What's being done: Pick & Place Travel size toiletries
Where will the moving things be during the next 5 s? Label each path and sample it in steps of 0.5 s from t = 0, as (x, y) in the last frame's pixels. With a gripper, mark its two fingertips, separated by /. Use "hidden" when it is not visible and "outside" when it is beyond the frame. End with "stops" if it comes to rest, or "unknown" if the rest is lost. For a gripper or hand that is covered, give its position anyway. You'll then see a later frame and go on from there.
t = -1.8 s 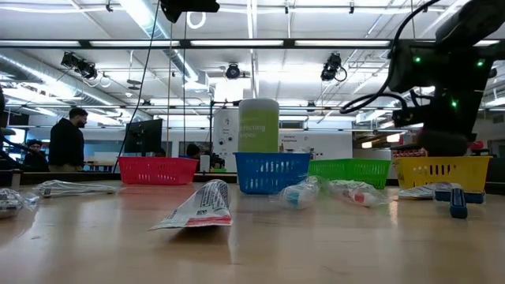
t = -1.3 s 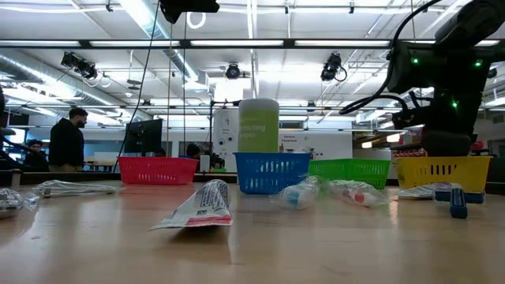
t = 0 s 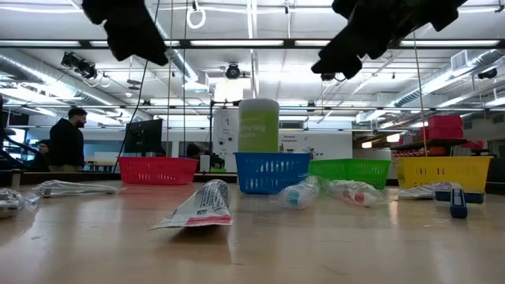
white toothpaste tube: (200, 207) (200, 207) (200, 207) (200, 207) (200, 207) (200, 207) (199, 208) (190, 210) (182, 184) (177, 114) (164, 124)
robot's left gripper: (167, 62)/(166, 50) (187, 94)/(183, 81) (214, 132)/(227, 102) (221, 112)/(239, 79) (218, 157)/(240, 133) (213, 161)/(239, 130) (209, 194)/(238, 165) (215, 217)/(236, 201) (214, 215)/(221, 209) (191, 117)/(195, 116) (172, 131)/(174, 133)
robot's right gripper: (321, 57)/(314, 71) (311, 70)/(301, 87) (307, 80)/(297, 94) (309, 86)/(298, 99) (309, 86)/(298, 99) (308, 86)/(299, 99) (309, 86)/(299, 99) (310, 89)/(300, 101) stops

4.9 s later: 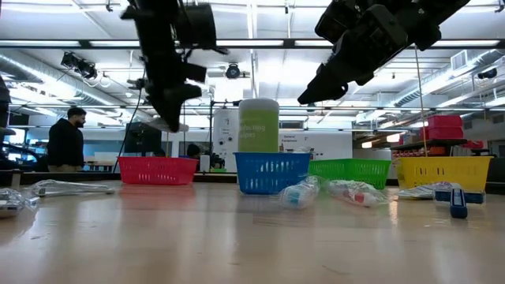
wrapped blue toothbrush: (301, 193) (301, 193) (301, 193) (301, 193) (301, 193) (301, 193) (301, 193) (302, 193) (306, 181) (292, 129) (284, 131)
wrapped red toothbrush: (357, 193) (357, 193) (357, 193) (357, 193) (357, 193) (357, 193) (357, 193) (358, 193) (377, 195) (442, 200) (442, 200)
dark blue razor: (458, 201) (458, 201) (458, 201) (458, 201) (458, 201) (458, 201) (458, 201) (458, 201) (464, 201) (487, 200) (487, 200)
robot's left gripper: (173, 129)/(175, 131) (166, 150)/(168, 151) (169, 164)/(171, 165) (169, 170)/(171, 172) (176, 139)/(182, 140) (183, 73)/(187, 68) (190, 92)/(193, 84) (190, 95)/(193, 87) stops
robot's right gripper: (311, 89)/(300, 101) (311, 90)/(303, 103) (312, 89)/(304, 104) (313, 89)/(304, 104) (294, 82)/(290, 92) (306, 88)/(298, 101) (325, 126)/(297, 131) (322, 201)/(292, 192) (314, 206)/(306, 204) (281, 109)/(279, 108) (284, 136)/(282, 135)

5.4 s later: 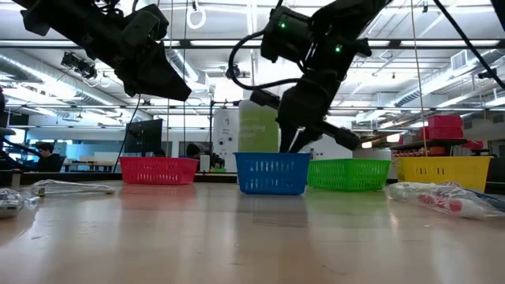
robot's left gripper: (187, 98)/(190, 93) (187, 98)/(190, 93) (186, 99)/(190, 93) (186, 99)/(190, 93) (186, 98)/(191, 93) (187, 97)/(191, 92) (187, 97)/(191, 92) (187, 97)/(191, 92) (187, 97)/(192, 91) (193, 87)/(197, 78) (218, 90)/(219, 79)
robot's right gripper: (284, 162)/(282, 161) (280, 162)/(272, 157) (276, 155)/(265, 146) (282, 160)/(266, 145) (312, 125)/(295, 109) (372, 40)/(353, 48) (416, 70)/(390, 84) (425, 15)/(385, 48) (406, 8)/(360, 40) (422, 41)/(372, 67) (458, 115)/(405, 125)

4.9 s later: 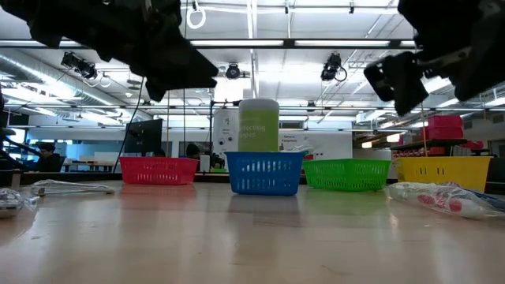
wrapped red toothbrush: (442, 200) (442, 200) (442, 200) (442, 200) (441, 200) (435, 200) (428, 200) stops
dark blue razor: (487, 200) (487, 200) (487, 200) (488, 199) (488, 195) (427, 149) (340, 108) (341, 140) hidden hidden hidden
robot's left gripper: (216, 83)/(217, 72) (222, 85)/(224, 73) (223, 86)/(225, 76) (223, 85)/(225, 76) (223, 85)/(225, 75) (223, 85)/(225, 75) (225, 81)/(228, 71) (224, 82)/(227, 72) (224, 82)/(227, 73) (224, 83)/(227, 74) (182, 148)/(185, 140)
robot's right gripper: (457, 96)/(399, 111) (503, 147)/(444, 152) outside/(479, 186) outside/(462, 204) (503, 216)/(482, 213) (412, 132)/(407, 132) (320, 107)/(322, 107) (323, 147)/(325, 147) (326, 167)/(330, 167) (322, 158)/(332, 156) (315, 129)/(325, 131)

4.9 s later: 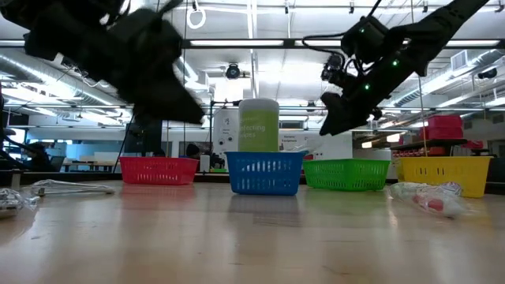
slim clear plastic packet: (71, 189) (71, 189) (71, 189) (71, 189) (71, 189) (71, 189) (113, 157) (219, 78) (254, 61) (263, 62) (261, 66)
robot's left gripper: (203, 122)/(205, 112) (141, 181)/(143, 175) (175, 151)/(174, 144) (134, 132)/(134, 124) (75, 164)/(78, 161) (58, 195)/(56, 198) (88, 185)/(89, 185) (223, 81)/(225, 78) (257, 70)/(260, 66) (261, 72)/(264, 68) (261, 72)/(264, 68)
robot's right gripper: (320, 134)/(331, 134) (301, 115)/(309, 119) (302, 115)/(309, 118) (294, 101)/(301, 104) (291, 96)/(295, 101) (289, 89)/(293, 96) (294, 69)/(288, 79) (289, 64)/(281, 78) (274, 39)/(264, 57) (270, 44)/(265, 52) (268, 47)/(266, 51)

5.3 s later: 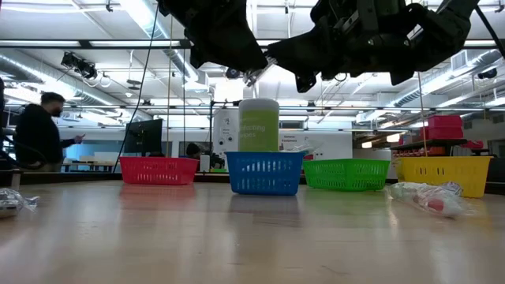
slim clear plastic packet: (261, 69) (309, 88) (376, 123) (418, 156) hidden hidden hidden hidden hidden hidden hidden
robot's left gripper: (260, 73)/(266, 66) (258, 74)/(266, 65) (258, 74)/(266, 65) (258, 74)/(266, 65) (258, 75)/(266, 66) (257, 74)/(265, 64) (249, 73)/(255, 56) (238, 67)/(244, 52) (234, 65)/(240, 46) (228, 65)/(233, 44) (149, 44)/(152, 29)
robot's right gripper: (269, 50)/(266, 54) (308, 69)/(305, 73) (388, 107)/(390, 109) (416, 155)/(419, 156) (416, 160)/(423, 161) (405, 130)/(412, 131) (342, 76)/(345, 89) (332, 60)/(326, 77) (334, 62)/(326, 77) (346, 50)/(331, 72) (345, 37)/(330, 62)

